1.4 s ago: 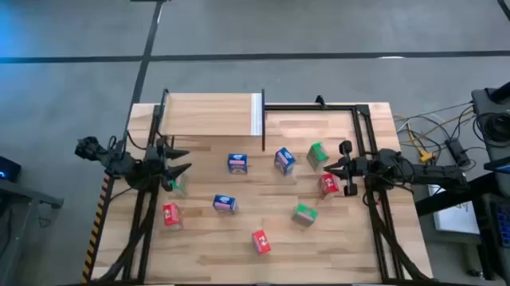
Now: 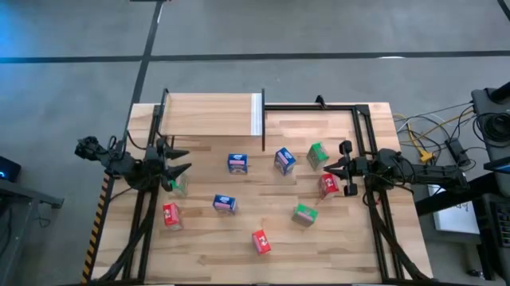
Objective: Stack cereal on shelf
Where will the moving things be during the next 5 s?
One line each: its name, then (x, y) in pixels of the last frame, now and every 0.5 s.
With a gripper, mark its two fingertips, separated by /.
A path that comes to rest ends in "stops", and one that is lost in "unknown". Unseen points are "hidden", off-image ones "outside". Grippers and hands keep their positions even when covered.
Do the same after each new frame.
robot's left gripper: (189, 153)/(191, 164) (189, 153)/(191, 164) (189, 153)/(191, 164) (184, 146)/(184, 155) (175, 137)/(174, 146) stops
robot's right gripper: (320, 172)/(320, 172) (320, 172)/(320, 172) (320, 172)/(320, 172) (320, 172)/(320, 172) (322, 156)/(322, 156) (317, 143)/(317, 143) (292, 138)/(292, 137) (289, 137)/(289, 137) (291, 140)/(291, 140) (290, 143)/(290, 143) (289, 144)/(291, 141)

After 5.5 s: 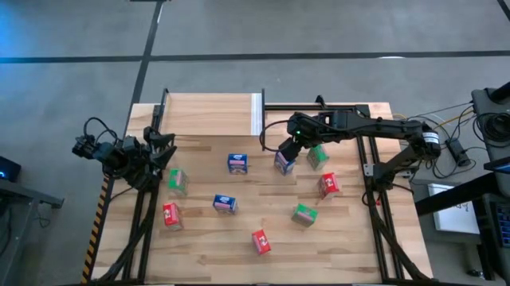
blue cereal box: (284, 161) (284, 161) (284, 161) (284, 161) (284, 161) (283, 154) (263, 136) (243, 120) (240, 119) (237, 114) (241, 114)
robot's right gripper: (285, 146)/(294, 139) (282, 153)/(291, 145) (279, 161)/(288, 152) (280, 160)/(287, 154) (282, 159)/(286, 155) (284, 152)/(287, 148) (275, 136)/(278, 131) (252, 120)/(255, 115) (246, 118)/(248, 113) (238, 114)/(241, 106) (238, 114)/(242, 105)

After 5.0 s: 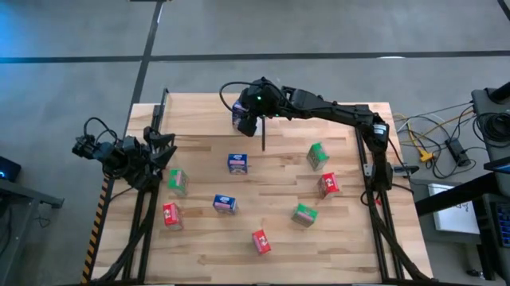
blue cereal box: (241, 114) (240, 117) (239, 119) (239, 118) (239, 118) (237, 116) (235, 114) (235, 111) (235, 109) (236, 104) (237, 100)
robot's right gripper: (238, 114)/(242, 105) (237, 116)/(241, 107) (235, 116)/(240, 106) (240, 123)/(243, 114) (251, 134)/(251, 134) (242, 127)/(242, 127) (237, 134)/(237, 134) (237, 124)/(237, 124) (239, 121)/(239, 121) (236, 115)/(236, 115) (237, 110)/(237, 110)

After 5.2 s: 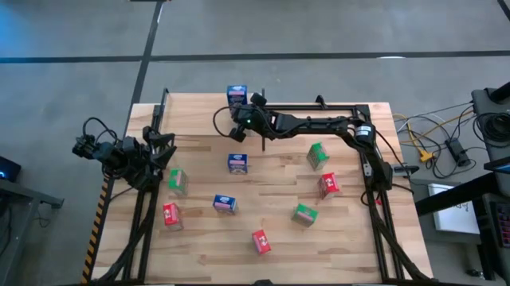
robot's left gripper: (174, 135)/(176, 146) (174, 135)/(175, 146) (174, 135)/(175, 146) (174, 135)/(175, 146) (180, 139)/(181, 150) (197, 152)/(197, 160) (207, 163)/(205, 168) (218, 171)/(219, 176) (180, 184)/(191, 187) (171, 183)/(184, 186) (167, 184)/(181, 186)
robot's right gripper: (236, 111)/(236, 111) (238, 105)/(238, 105) (239, 104)/(239, 104) (236, 124)/(236, 124) (256, 155)/(256, 155) (265, 158)/(265, 158) stops

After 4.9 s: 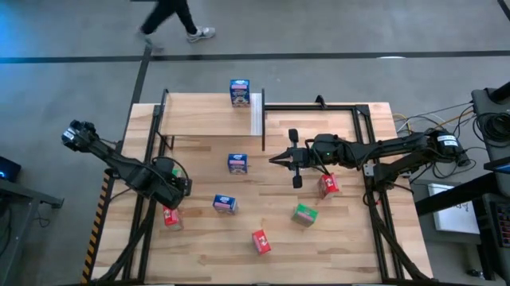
green cereal box: (178, 182) (180, 180) (183, 178) (186, 169) (191, 148) (196, 128) (201, 118) (206, 110) (210, 102) (210, 99) (210, 97)
robot's left gripper: (168, 184)/(182, 186) (169, 183)/(182, 185) (173, 184)/(182, 186) (186, 170)/(192, 175) (183, 146)/(188, 155) (187, 124)/(189, 134) (195, 109)/(195, 118) (196, 99)/(196, 108) (205, 97)/(204, 105) (205, 93)/(206, 102) (205, 86)/(206, 97)

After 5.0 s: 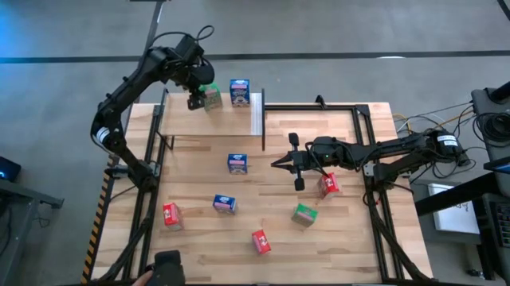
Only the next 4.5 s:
robot's left gripper: (205, 86)/(206, 97) (201, 76)/(205, 87) (208, 107)/(212, 118) (210, 127)/(212, 131) (212, 115)/(212, 115) (207, 107)/(207, 107) (212, 110)/(212, 110) (212, 105)/(213, 105) stops

